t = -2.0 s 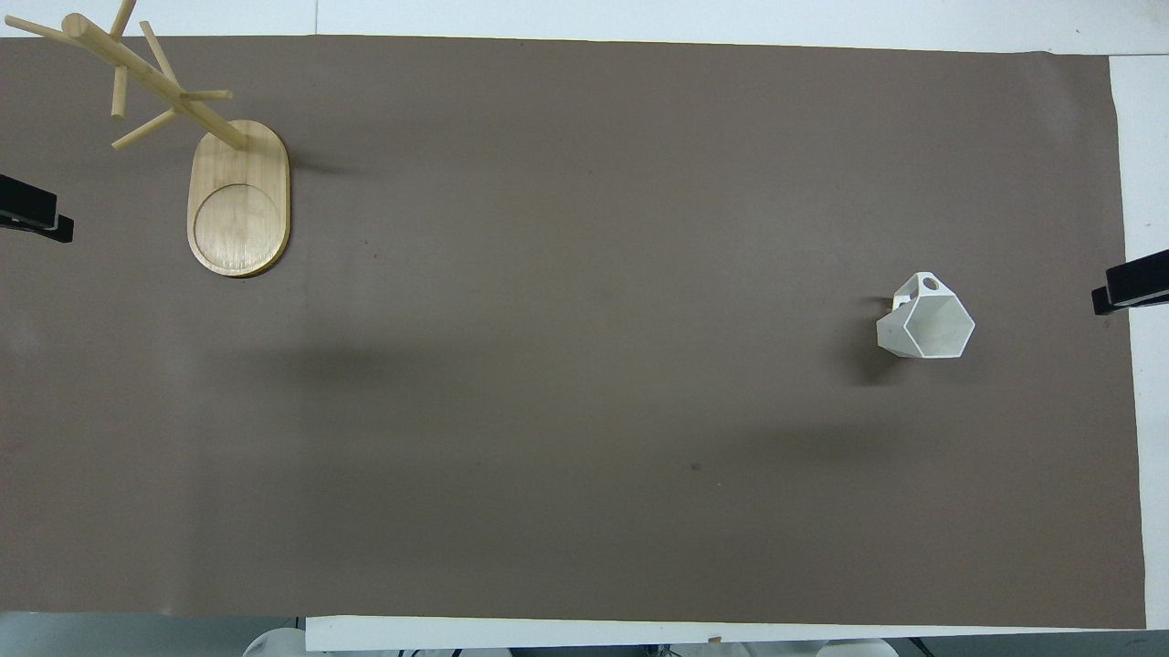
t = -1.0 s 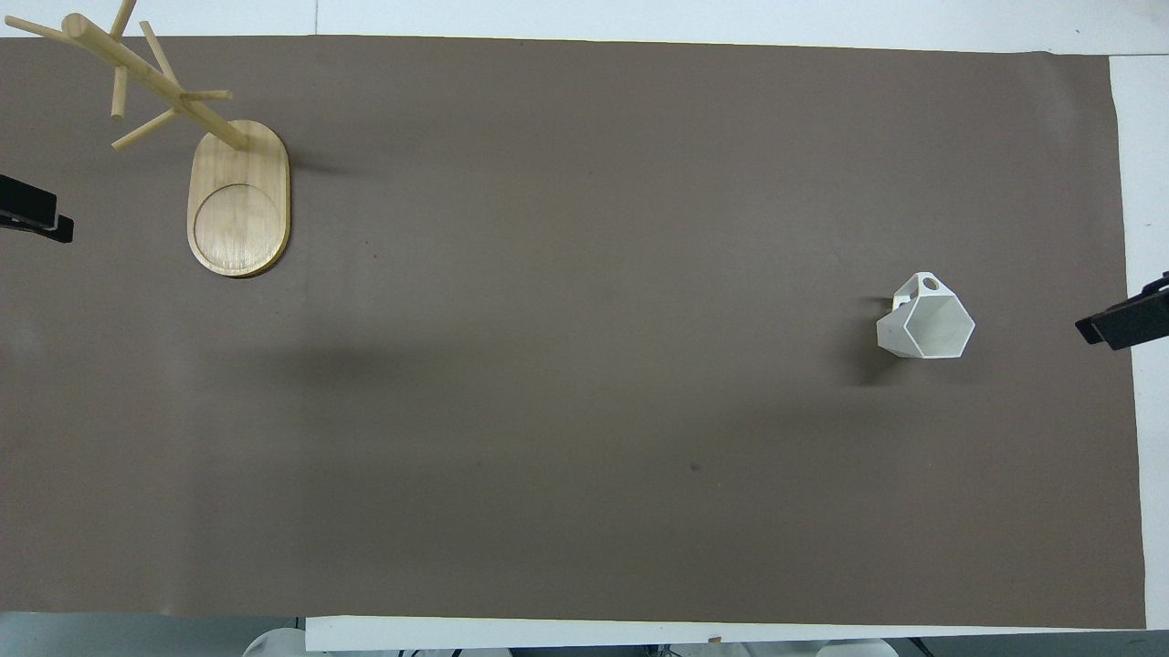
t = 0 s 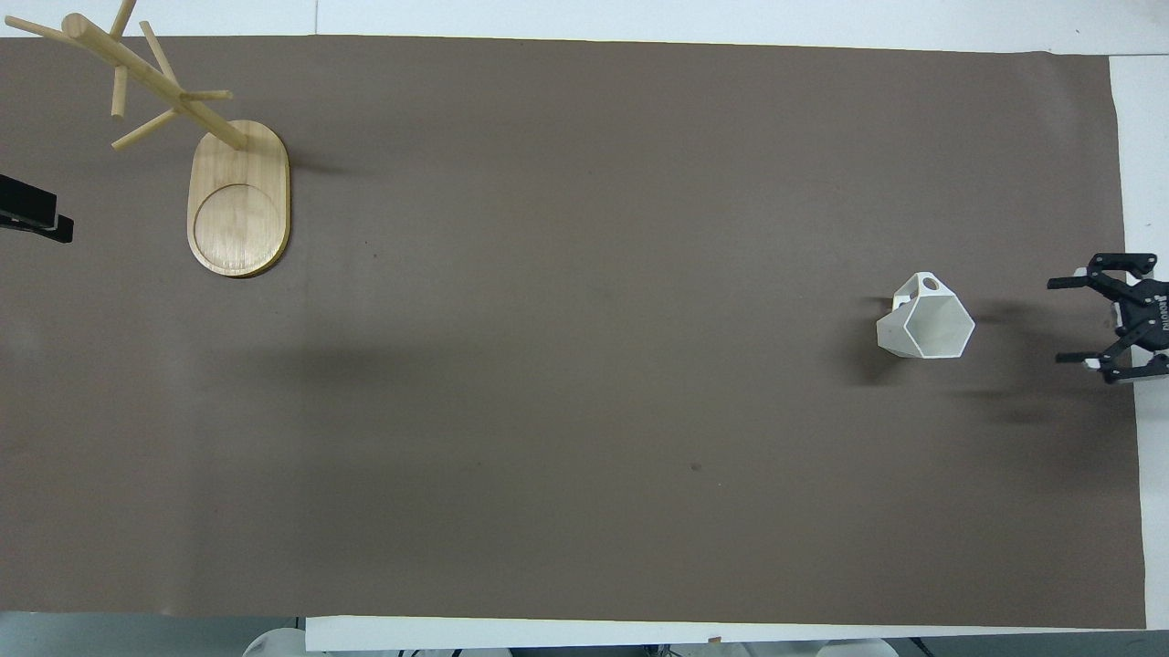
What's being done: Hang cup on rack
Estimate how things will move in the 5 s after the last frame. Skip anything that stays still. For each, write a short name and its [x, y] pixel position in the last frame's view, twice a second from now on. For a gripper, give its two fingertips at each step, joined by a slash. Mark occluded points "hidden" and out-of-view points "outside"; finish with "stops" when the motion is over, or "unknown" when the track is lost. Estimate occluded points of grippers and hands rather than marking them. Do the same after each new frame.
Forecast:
white faceted cup: [926, 319] [926, 319] [926, 319] [926, 319] [924, 317] [926, 316] [920, 314] [871, 285] [692, 233] [568, 226] [523, 236]
robot's left gripper: [58, 230]/outside [58, 230]/outside [58, 230]/outside [58, 230]/outside [58, 230]/outside [58, 230]/outside [58, 230]/outside [58, 230]/outside [60, 231]/outside [299, 214]/[208, 247] [456, 231]/[380, 275]
robot's right gripper: [1048, 285]/[1057, 353] [979, 313]/[981, 380] [942, 302]/[942, 367] [923, 293]/[923, 358] [915, 288]/[915, 354] [903, 289]/[904, 354] [888, 296]/[890, 350] [846, 274]/[851, 329] [659, 212]/[657, 269] [543, 206]/[532, 265] [505, 221]/[492, 280]

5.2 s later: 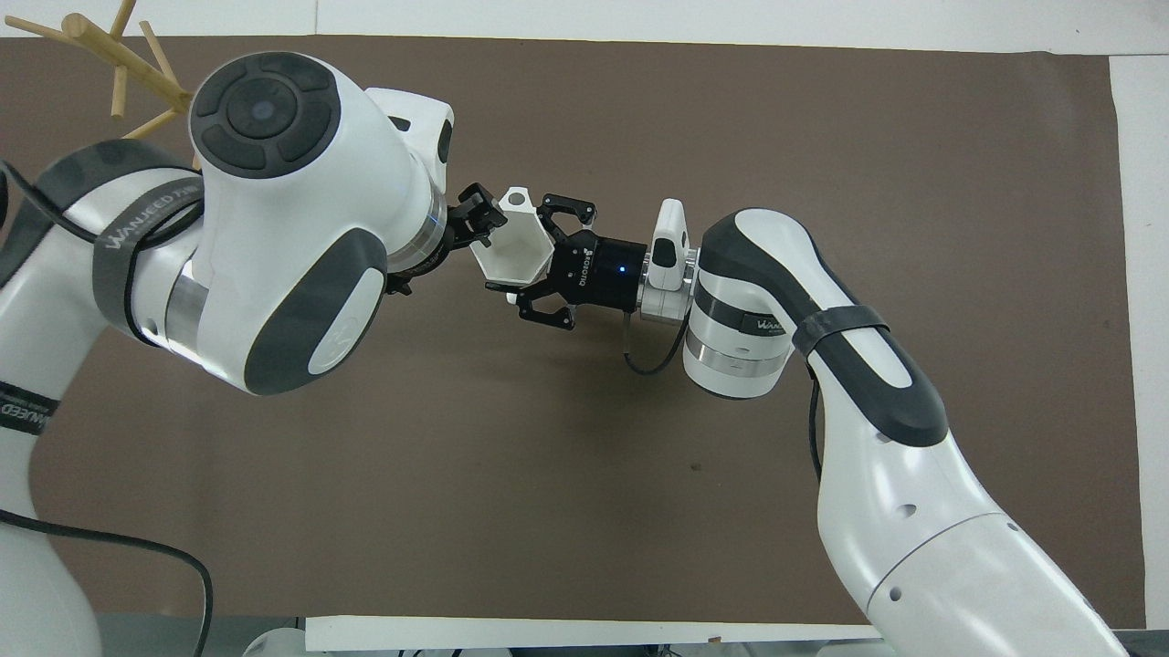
white faceted cup: [511, 241] [511, 241] [511, 241] [508, 229] [497, 206] [404, 130] [344, 131] [290, 130] [258, 132] [241, 129] [231, 127]
robot's left gripper: [477, 238]/[405, 282] [491, 242]/[442, 273] [478, 253]/[473, 256] [481, 251]/[477, 253] [471, 232]/[468, 234] [373, 156]/[370, 159] [326, 159]/[325, 162] [259, 155]/[257, 158] [234, 156]/[232, 158] [203, 157]/[201, 160] [198, 152]/[171, 187]
robot's right gripper: [502, 220]/[489, 280] [503, 221]/[490, 280] [502, 221]/[489, 281] [521, 205]/[504, 277] [647, 176]/[638, 249] [808, 206]/[808, 274] [951, 210]/[914, 272] [1092, 258]/[1015, 297] [1160, 292]/[1054, 297] [1159, 305]/[1053, 306] outside/[1080, 311]

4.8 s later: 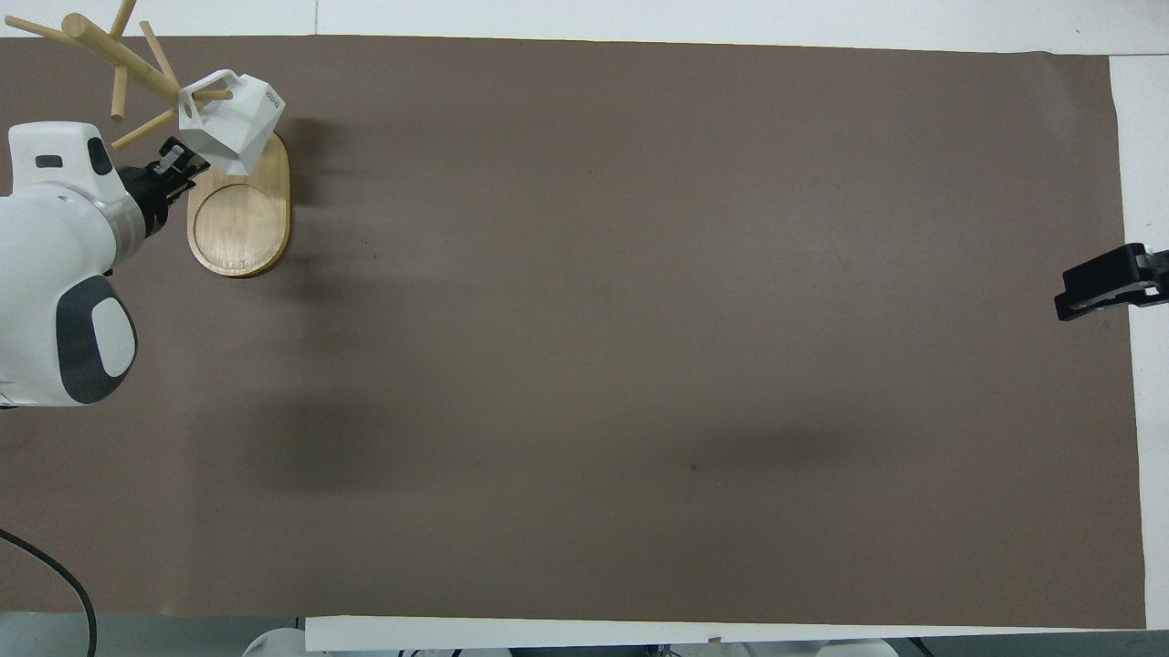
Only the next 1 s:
robot's left gripper: [196, 160]/[183, 177] [188, 161]/[132, 210] [88, 244]/outside

